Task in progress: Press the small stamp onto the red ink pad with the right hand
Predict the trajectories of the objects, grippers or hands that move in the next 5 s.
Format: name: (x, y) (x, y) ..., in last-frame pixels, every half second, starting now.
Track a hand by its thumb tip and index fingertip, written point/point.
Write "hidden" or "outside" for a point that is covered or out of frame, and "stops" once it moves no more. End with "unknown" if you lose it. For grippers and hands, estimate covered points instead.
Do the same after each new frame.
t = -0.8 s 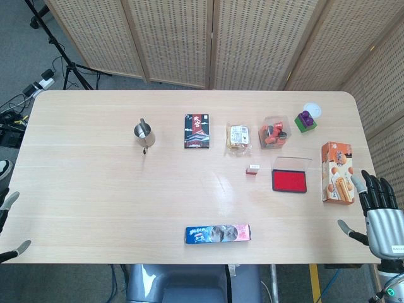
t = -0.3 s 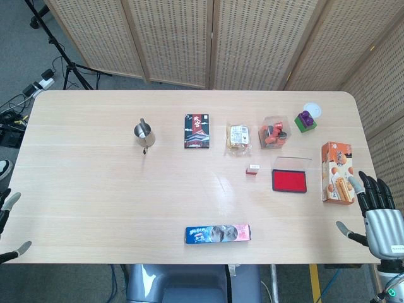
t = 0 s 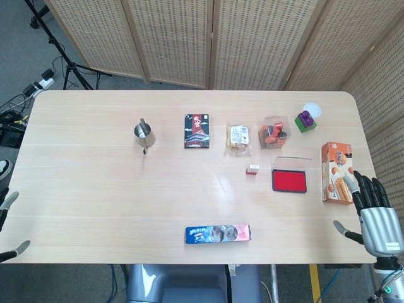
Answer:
small white and red stamp: (252, 170) (252, 170) (252, 170) (252, 170) hidden (252, 170) (252, 170) (252, 170) (251, 168) (262, 171) (283, 179)
left robot hand: (29, 241)/(18, 193) (30, 237)/(18, 188) (27, 231)/(14, 184) (27, 228)/(13, 181) (28, 227)/(15, 181) (28, 228)/(16, 181) (29, 228)/(17, 182) (29, 229)/(18, 182) (30, 230)/(19, 183) (32, 232)/(23, 185) (34, 233)/(27, 186)
right robot hand: (335, 222)/(345, 177) (319, 199)/(320, 155) (275, 183)/(263, 142) (252, 172)/(247, 155) (247, 170)/(243, 158) (248, 170)/(247, 160) (252, 170)/(251, 162) (255, 170)/(254, 164) (254, 168)/(254, 164) (265, 169)/(267, 166) (286, 177)/(287, 174)

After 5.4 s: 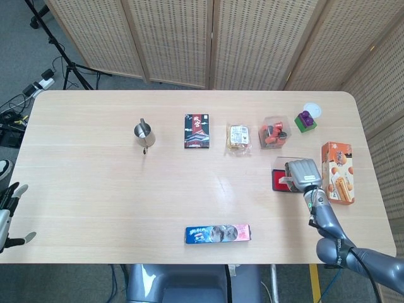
small white and red stamp: (285, 180) (286, 180) (287, 181) (286, 181) (284, 182) (268, 177) (252, 181) (251, 181) (252, 182) (253, 181) (253, 178)
right robot hand: (287, 179)/(288, 175) (287, 179)/(289, 175) (288, 179)/(289, 175) (287, 180)/(288, 176) (284, 180)/(286, 176) (271, 175)/(272, 171) (254, 178)/(255, 175) (253, 179)/(254, 175) (254, 180)/(255, 177) (258, 184)/(257, 179) (258, 179)/(258, 173)

